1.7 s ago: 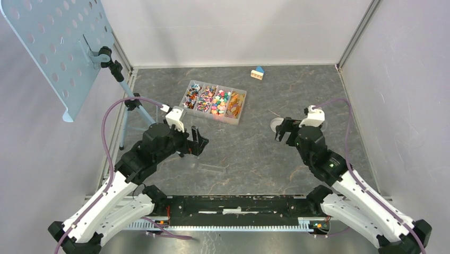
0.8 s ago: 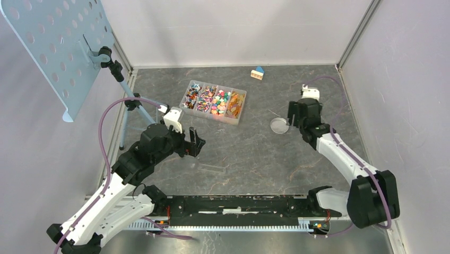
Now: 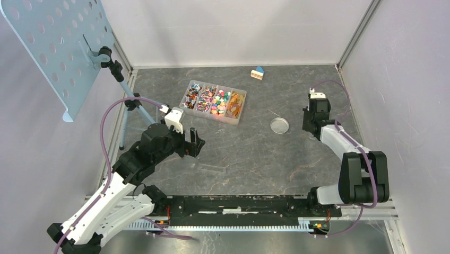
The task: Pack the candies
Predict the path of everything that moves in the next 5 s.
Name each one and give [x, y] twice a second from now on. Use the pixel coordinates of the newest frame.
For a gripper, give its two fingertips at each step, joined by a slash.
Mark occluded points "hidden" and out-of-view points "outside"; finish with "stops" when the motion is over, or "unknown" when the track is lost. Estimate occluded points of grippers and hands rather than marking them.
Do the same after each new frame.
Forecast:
clear plastic scoop: [199, 165] [199, 165] [199, 165] [199, 165] [199, 165] [199, 165] [199, 165] [199, 165] [220, 144] [239, 131] [247, 124]
clear round jar: [318, 123] [277, 122] [264, 123] [264, 123] [264, 123] [264, 123] [264, 123] [264, 123] [264, 123] hidden hidden
robot's left gripper: [185, 134]/[204, 141] [185, 134]/[204, 141] [184, 134]/[203, 141] [184, 134]/[203, 141] [179, 131]/[198, 137] [175, 128]/[193, 136] [166, 128]/[185, 135] [163, 128]/[182, 134] [163, 123]/[182, 130] [200, 132]/[213, 141] [227, 127]/[235, 134]
robot's right gripper: [309, 125]/[310, 125] [271, 122]/[271, 122] [254, 127]/[254, 127] [257, 125]/[263, 123] [232, 135]/[241, 122] [202, 171]/[204, 153] [186, 169]/[189, 151] [189, 167]/[191, 155] [208, 141]/[216, 131] [238, 117]/[244, 112] [248, 112]/[251, 107]

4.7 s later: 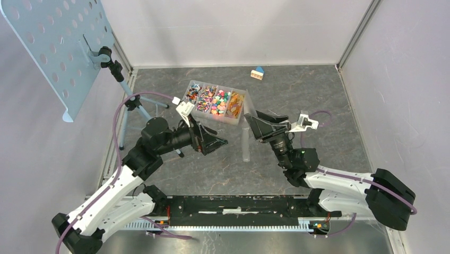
clear plastic scoop: [248, 125] [246, 124] [237, 122] [229, 118] [230, 120] [233, 124] [235, 129] [229, 135] stops
robot's left gripper: [217, 132]/[227, 140] [236, 128]/[242, 135] [243, 134]/[244, 135] [225, 125]/[228, 128] [219, 134]/[223, 138] [218, 136]/[221, 140] [212, 131]/[219, 142] [198, 123]/[209, 143] [209, 124]/[218, 145] [216, 128]/[221, 145] [218, 131]/[221, 140]
robot's right gripper: [247, 113]/[250, 109] [246, 111]/[249, 108] [243, 113]/[245, 110] [263, 108]/[271, 103] [248, 92]/[266, 88] [235, 121]/[244, 118] [240, 122]/[241, 122] [242, 131]/[242, 132] stops

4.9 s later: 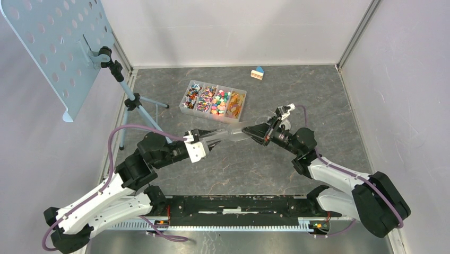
clear plastic scoop: [230, 133] [230, 123] [215, 106] [189, 92] [187, 97] stops
robot's left gripper: [218, 130]/[221, 140] [219, 127]/[222, 133] [202, 104]/[206, 108] [186, 93]/[191, 95] [180, 96]/[185, 98] [181, 98]/[186, 100] [181, 99]/[185, 101] [180, 99]/[184, 100] [180, 98]/[185, 100] [178, 101]/[183, 103] [179, 101]/[184, 103]
robot's right gripper: [243, 129]/[243, 129] [247, 125]/[246, 132] [263, 125]/[269, 127] [267, 127]/[277, 127] stops

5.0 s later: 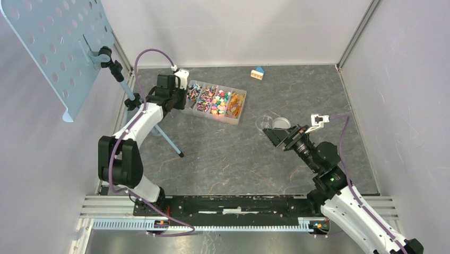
robot's left gripper: [179, 101]/[184, 103] [180, 100]/[184, 101] [180, 106]/[185, 106] [180, 108]/[185, 108] [179, 113]/[184, 113] [177, 115]/[182, 115] [175, 114]/[180, 115] [173, 114]/[178, 115] [172, 112]/[177, 113] [177, 111]/[182, 112] [183, 110]/[188, 112]

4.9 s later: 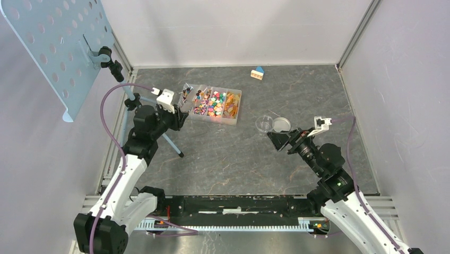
clear plastic scoop: [193, 98] [211, 107] [238, 118] [252, 125] [258, 125] [260, 124] [259, 123] [246, 105] [202, 99] [184, 98] [183, 102]
small colourful lollipops: [198, 95] [216, 104] [243, 117] [255, 124] [261, 124] [266, 124] stops
robot's left gripper: [183, 111]/[187, 113] [197, 114]/[202, 117] [222, 124]/[226, 128] [236, 129]/[240, 133] [243, 126]/[247, 130] [243, 126]/[246, 130] [243, 125]/[246, 129] [233, 111]/[237, 114] [192, 104]/[197, 106] [173, 107]/[178, 109] [175, 109]/[180, 111]
robot's right gripper: [268, 132]/[281, 131] [273, 129]/[290, 126] [277, 130]/[294, 128] [282, 130]/[300, 128] [286, 130]/[304, 127] [286, 130]/[304, 127] [286, 130]/[304, 127] [286, 130]/[304, 128] [283, 131]/[301, 127] [279, 133]/[297, 129] [279, 132]/[296, 128]

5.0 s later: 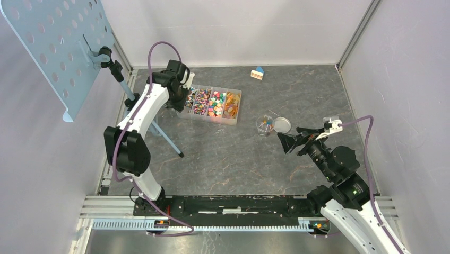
robot's left gripper: [175, 109]/[180, 111] [177, 107]/[182, 109] [175, 114]/[180, 116] [175, 115]/[180, 117] [175, 117]/[179, 118] [175, 119]/[180, 120] stops

